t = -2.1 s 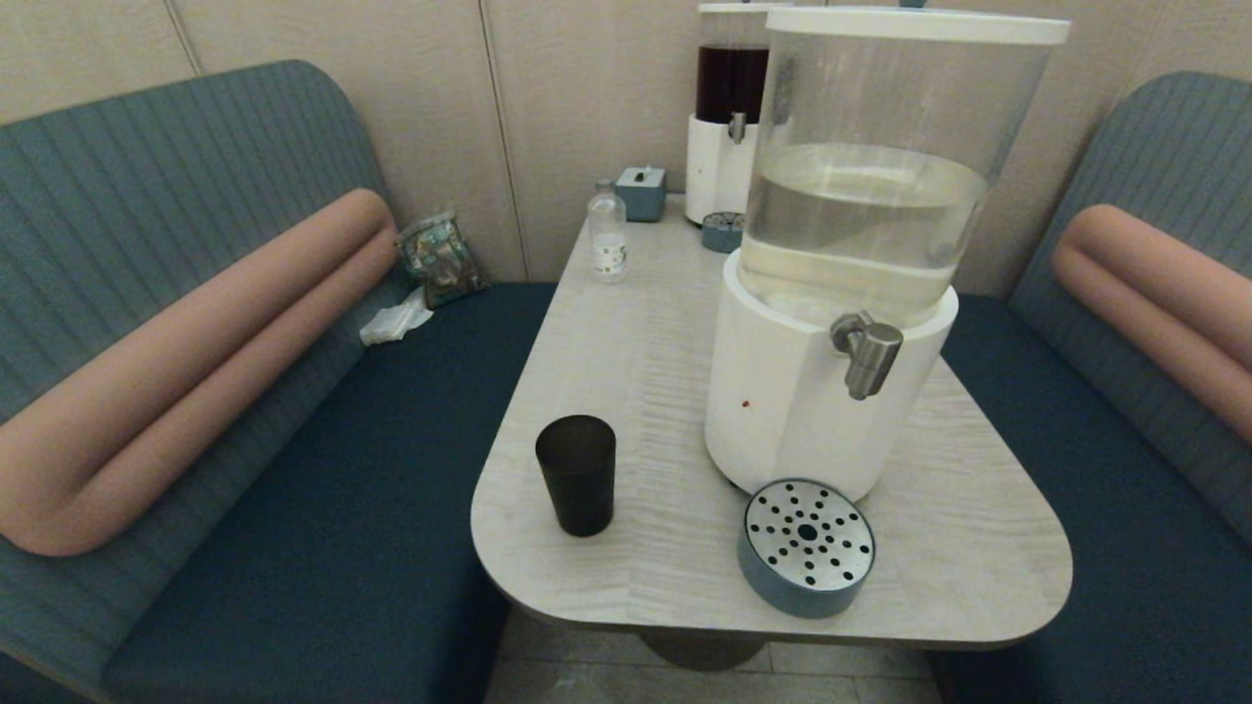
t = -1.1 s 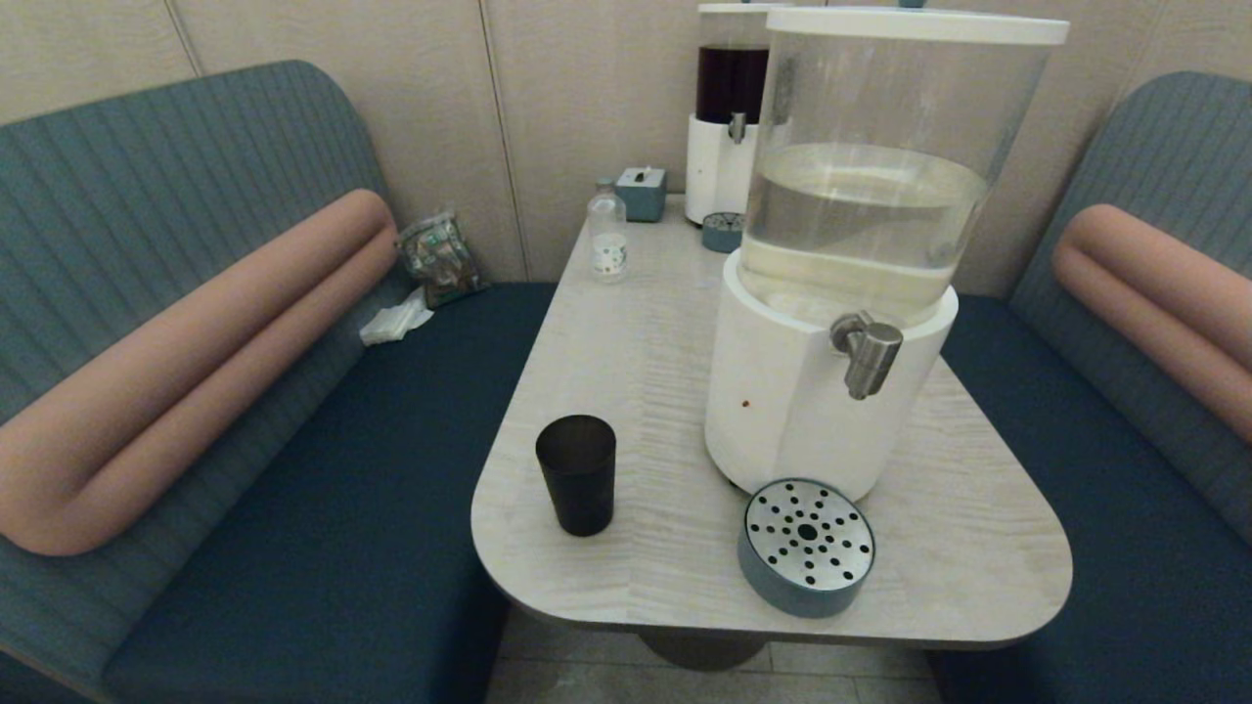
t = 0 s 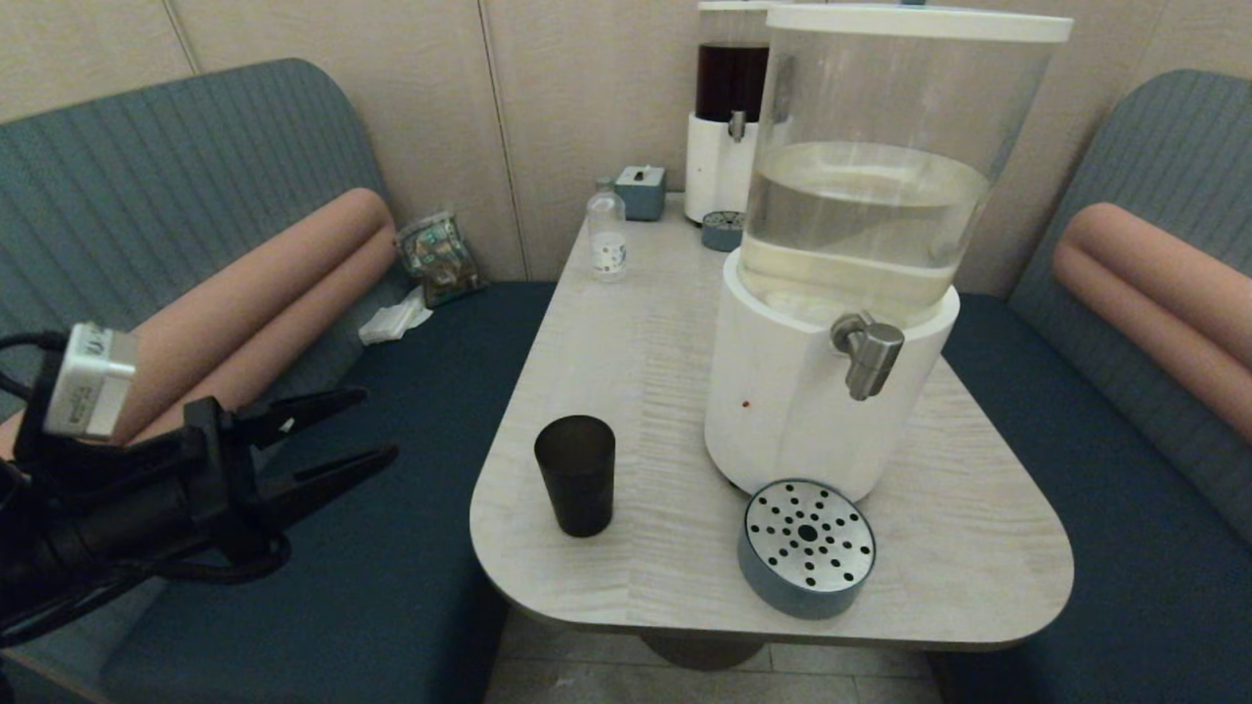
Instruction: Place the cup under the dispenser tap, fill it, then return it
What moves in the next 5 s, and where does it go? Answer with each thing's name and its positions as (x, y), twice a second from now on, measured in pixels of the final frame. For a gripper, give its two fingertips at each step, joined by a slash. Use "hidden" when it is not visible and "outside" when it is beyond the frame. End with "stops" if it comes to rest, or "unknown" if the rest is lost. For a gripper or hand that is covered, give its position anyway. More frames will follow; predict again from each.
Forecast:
black cup: (577, 473) (577, 473) (577, 473) (577, 473) (577, 472) (577, 471) (576, 466) (572, 456) (583, 462) (677, 442) (756, 432)
robot's left gripper: (360, 391)/(386, 442) (383, 442)/(410, 506) (450, 462)/(470, 531) (493, 454)/(513, 518) (522, 447)/(549, 509) (565, 450)/(596, 514) (577, 426)/(611, 482) (582, 432)/(604, 466) (589, 435)/(612, 473) (690, 408)/(725, 451) (762, 398)/(804, 436)

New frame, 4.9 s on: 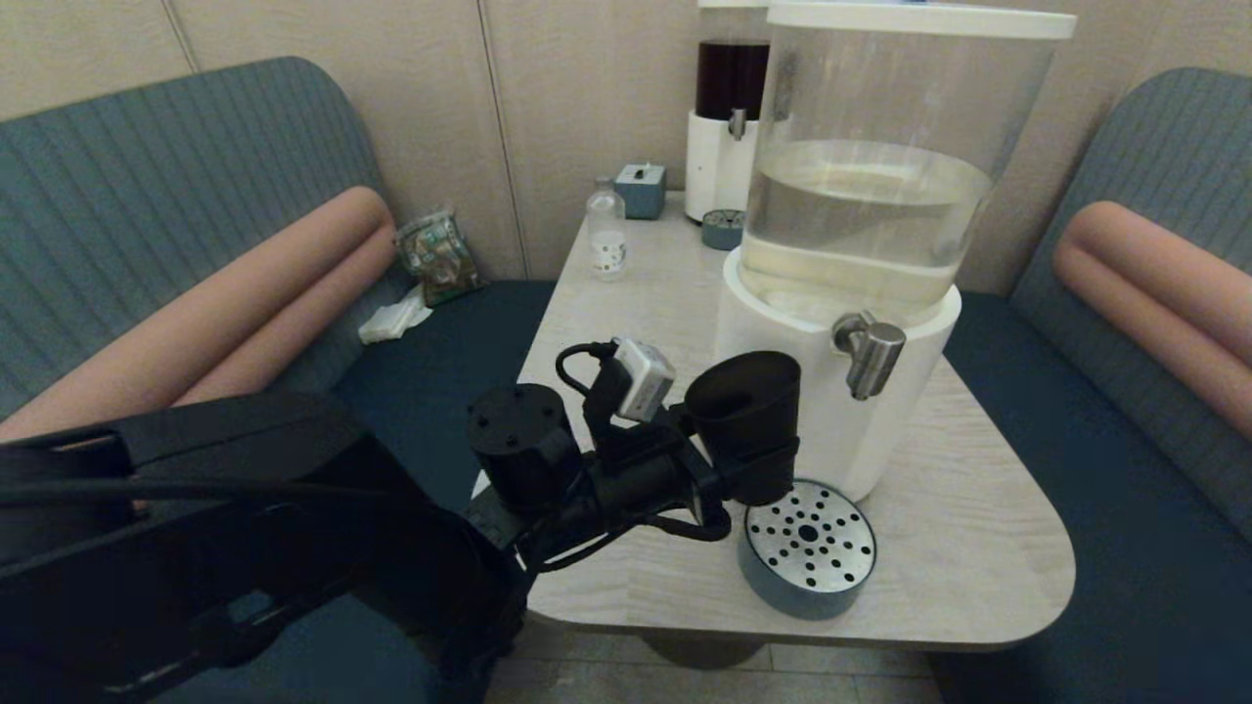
black cup: (747, 426) (778, 446) (794, 474) (807, 483) (825, 486) stops
robot's left gripper: (751, 397)/(792, 436) (781, 418)/(823, 456) (797, 450)/(838, 490) (807, 449)/(848, 489) (807, 449)/(869, 510) (793, 455)/(865, 526) (767, 479)/(843, 562) (721, 513)/(801, 624) (568, 440)/(613, 488) outside outside

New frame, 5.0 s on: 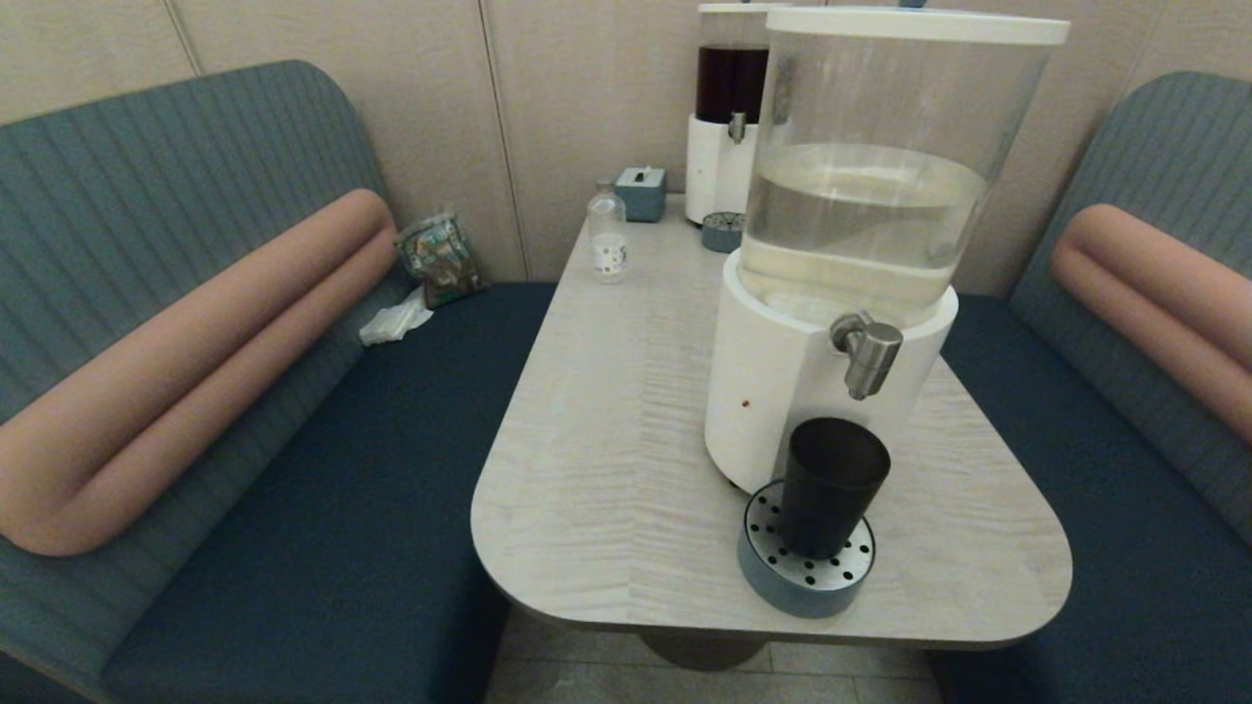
robot's right gripper: outside outside outside outside outside outside outside (1217, 271)/(1218, 272) (1067, 279)/(1069, 279) (974, 291)/(977, 291) (934, 305)/(936, 305)

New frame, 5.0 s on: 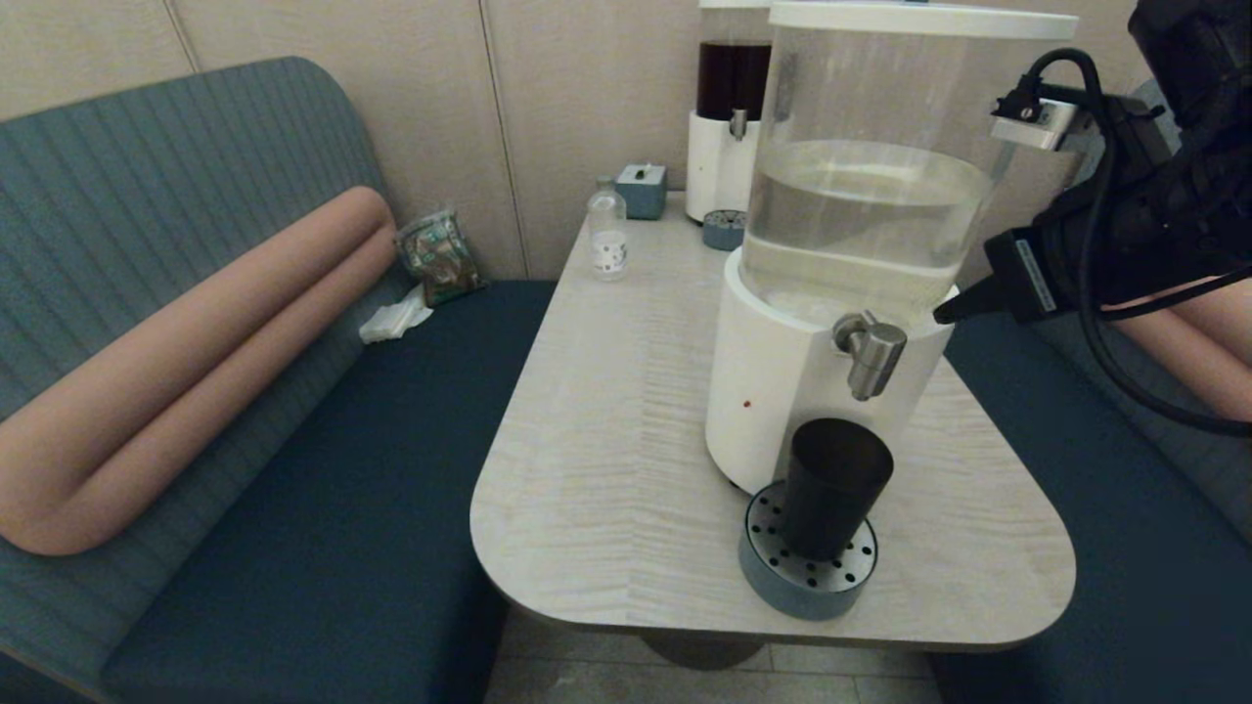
metal tap lever: (869, 323) (865, 319) (862, 314) (857, 313) (852, 314) (849, 313) (849, 310) (847, 310) (843, 313) stops
robot's right gripper: (934, 305)/(936, 305) (892, 308)/(894, 308) (875, 314)/(877, 314) (858, 308)/(860, 308) (848, 317)/(850, 317) (853, 318)/(855, 317) (842, 305)/(844, 304) (842, 306)/(844, 306) (838, 310)/(840, 309) stops

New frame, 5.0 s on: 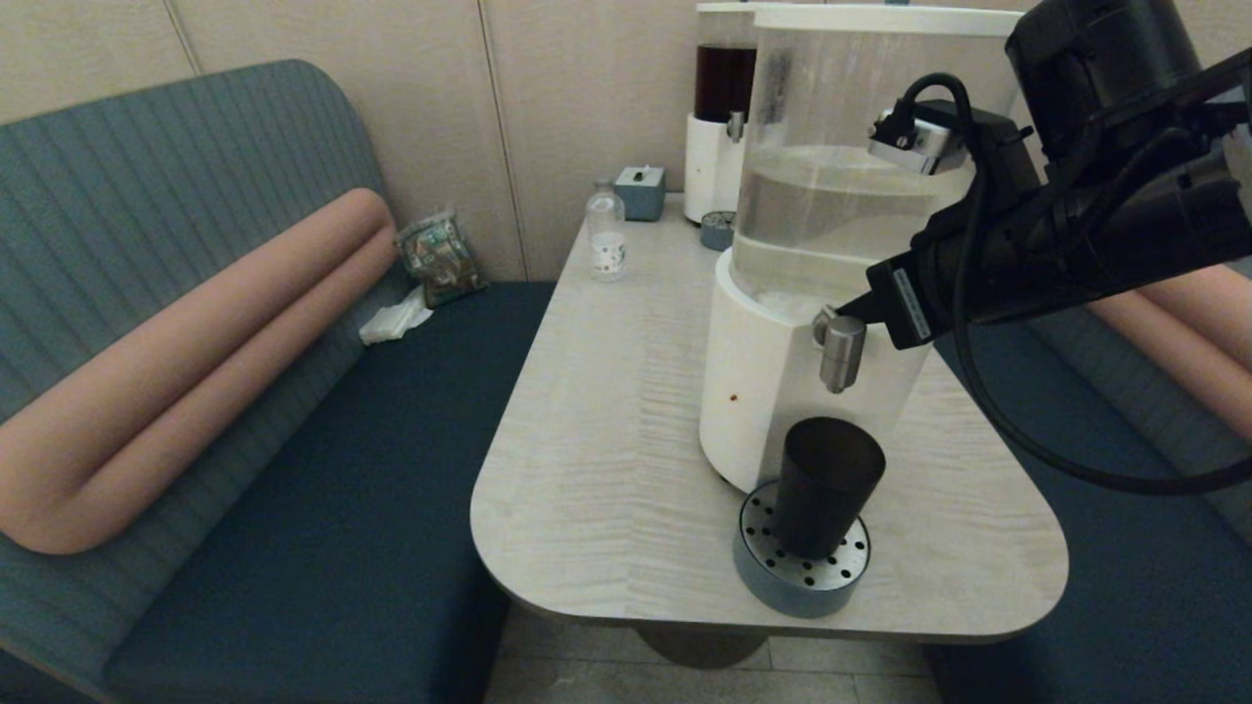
robot's right gripper: (828, 310)/(830, 310) (826, 314)/(828, 313) (822, 309)/(824, 308) (835, 295)/(836, 294) (850, 286)/(852, 285) (864, 287)/(866, 286) (865, 293)/(867, 292) (855, 301)/(857, 300) (845, 307)/(846, 306) (839, 306)/(841, 305) (832, 309)/(834, 308)

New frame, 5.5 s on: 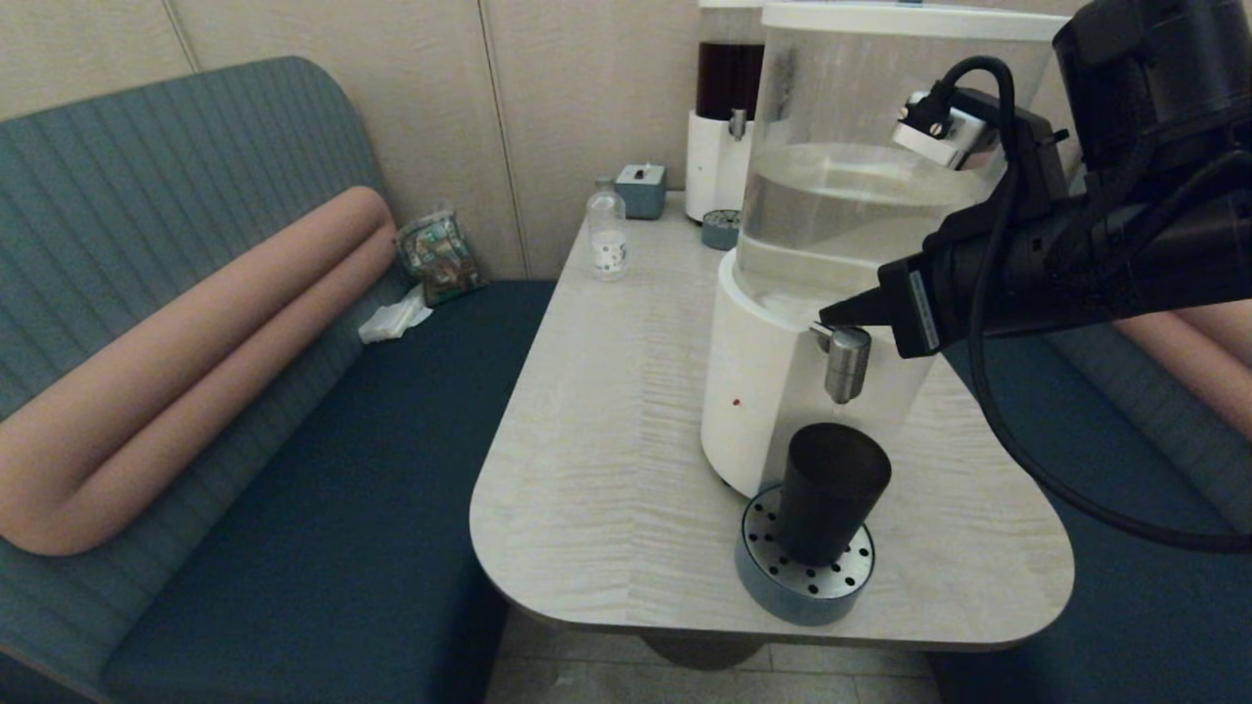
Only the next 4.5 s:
robot's right gripper: (821, 312)/(822, 311) (818, 313)/(820, 312) (837, 296)/(839, 296) (846, 288)/(848, 287) (867, 285)/(869, 285) (898, 272)/(900, 272) (878, 275)/(880, 274) (824, 279)/(827, 278) (795, 304)/(798, 303) (796, 319)/(798, 318)

